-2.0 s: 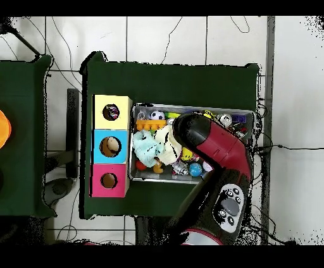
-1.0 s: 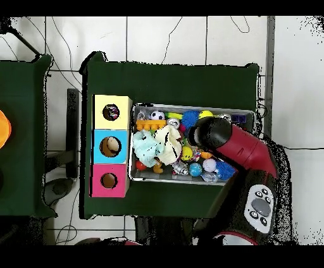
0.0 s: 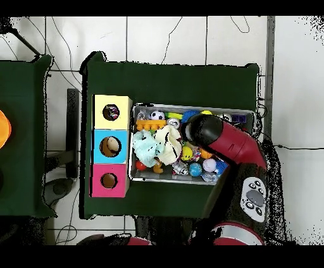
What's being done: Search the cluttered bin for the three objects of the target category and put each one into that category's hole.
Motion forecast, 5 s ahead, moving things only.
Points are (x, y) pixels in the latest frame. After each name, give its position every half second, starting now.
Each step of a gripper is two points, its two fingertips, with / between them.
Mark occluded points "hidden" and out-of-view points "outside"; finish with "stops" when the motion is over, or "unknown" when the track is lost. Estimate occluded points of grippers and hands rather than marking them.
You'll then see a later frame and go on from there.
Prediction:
gripper: (202, 127)/(203, 137) (203, 123)/(205, 133) (198, 133)/(200, 142) (195, 144)/(197, 153) (195, 153)/(197, 162) (198, 158)/(200, 167) (210, 162)/(211, 171) (212, 164)/(214, 173) (196, 164)/(198, 173) (188, 164)/(191, 173) (188, 163)/(191, 172)

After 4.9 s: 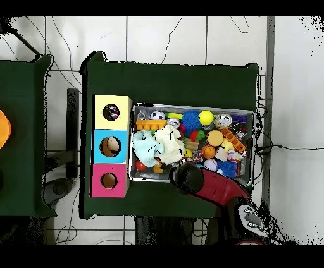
gripper: (188, 163)/(191, 172) (188, 163)/(191, 172) (189, 160)/(192, 169) (196, 153)/(198, 162) (205, 153)/(208, 162) (203, 154)/(205, 163) (197, 152)/(199, 161) stops

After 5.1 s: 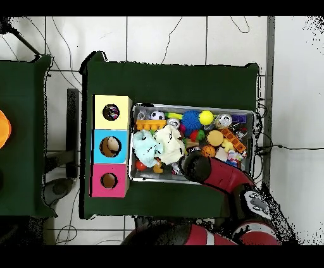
gripper: (196, 151)/(198, 160) (196, 153)/(198, 159) (197, 156)/(197, 156) (200, 154)/(200, 154) (206, 154)/(206, 154) (208, 152)/(208, 152) (190, 130)/(190, 130) (160, 112)/(160, 112) (141, 97)/(141, 97) (135, 92)/(135, 92) (127, 92)/(127, 92)

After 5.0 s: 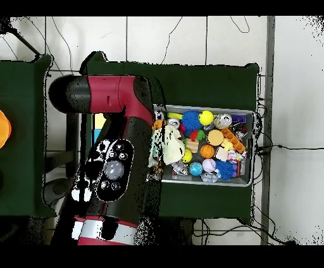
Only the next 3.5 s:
gripper: (127, 92)/(127, 92) (112, 96)/(112, 96) (104, 99)/(104, 99) (113, 104)/(113, 104) (120, 106)/(120, 106) (123, 109)/(123, 109) (122, 109)/(122, 109) (119, 108)/(119, 108)

